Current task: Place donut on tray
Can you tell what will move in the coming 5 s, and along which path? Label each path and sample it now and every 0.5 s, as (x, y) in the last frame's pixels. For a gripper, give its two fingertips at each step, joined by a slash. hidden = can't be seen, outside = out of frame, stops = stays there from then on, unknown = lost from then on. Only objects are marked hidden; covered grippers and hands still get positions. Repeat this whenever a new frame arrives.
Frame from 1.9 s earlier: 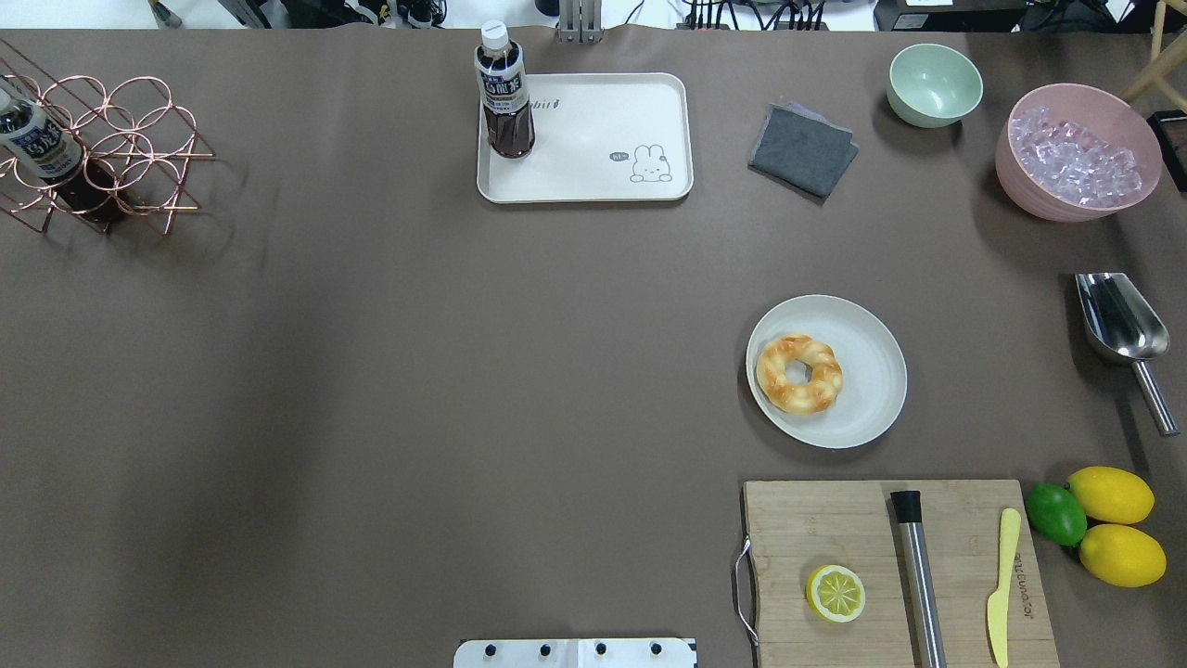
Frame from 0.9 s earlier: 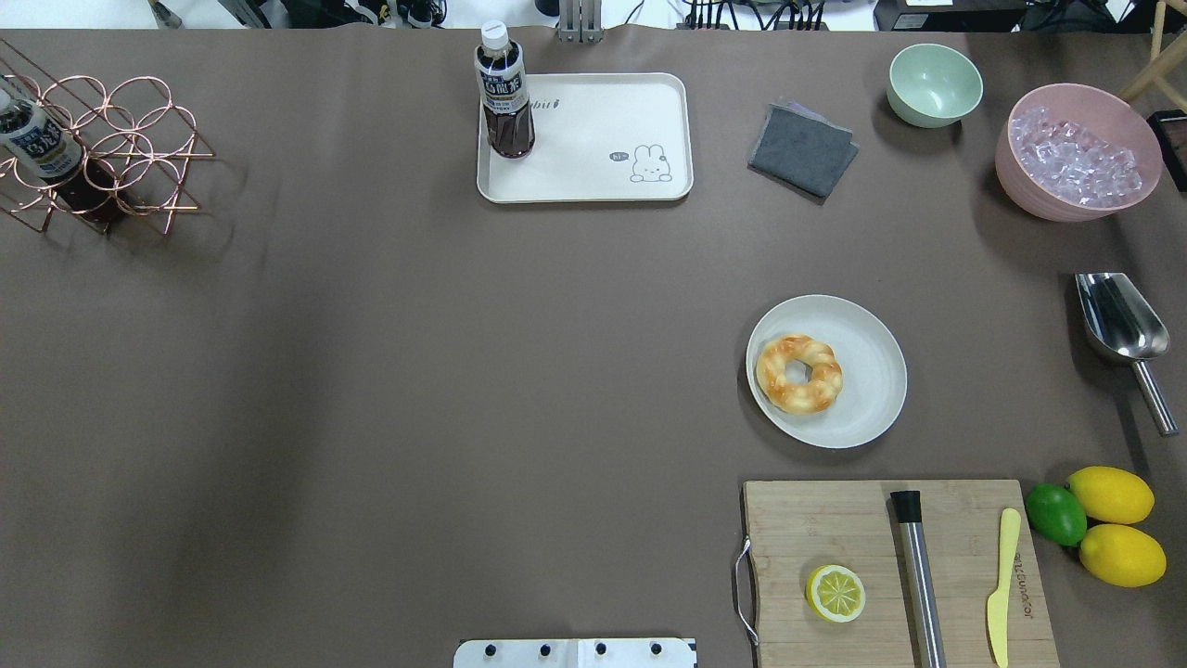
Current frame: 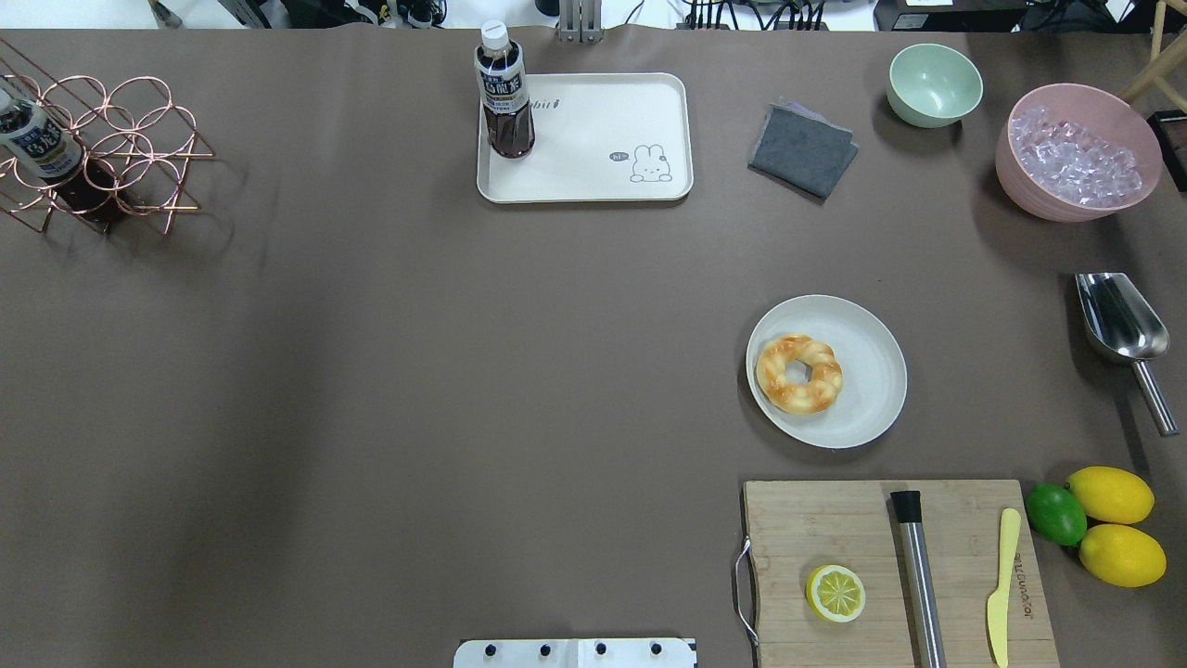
white round plate: (827, 371) (827, 371) (827, 371) (827, 371) (827, 371) (827, 371) (827, 371) (827, 371) (827, 371) (796, 375) (740, 315)
golden donut: (799, 373) (799, 373) (799, 373) (799, 373) (799, 373) (799, 373) (799, 373) (799, 373) (799, 373) (766, 378) (711, 320)
black robot gripper: outside outside outside outside (1131, 334)/(1117, 349) (995, 335)/(985, 348) (875, 342)/(873, 357) (859, 359)/(857, 371) (864, 366)/(862, 373) (866, 366)/(864, 369) (816, 310)/(814, 314)

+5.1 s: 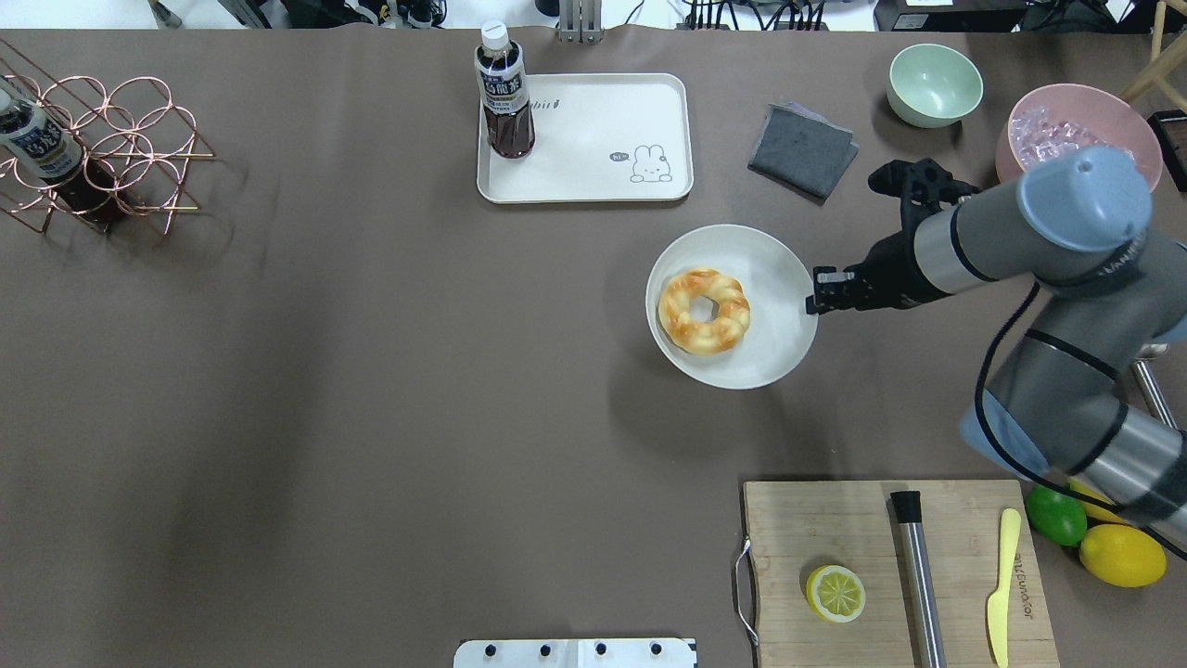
white round plate: (733, 306) (675, 201) (659, 145) (647, 134) (639, 134) (632, 134) stops
golden donut: (703, 312) (650, 208) (635, 152) (625, 139) (618, 138) (612, 138) stops
black robot gripper: (809, 302)/(807, 306) (751, 205)/(749, 211) (733, 152)/(731, 158) (718, 140)/(717, 146) (698, 130)/(702, 132) (678, 120)/(686, 118) (660, 110)/(673, 104) (656, 98)/(671, 93) (711, 114)/(726, 109) (811, 140)/(825, 137) (866, 147)/(879, 145)

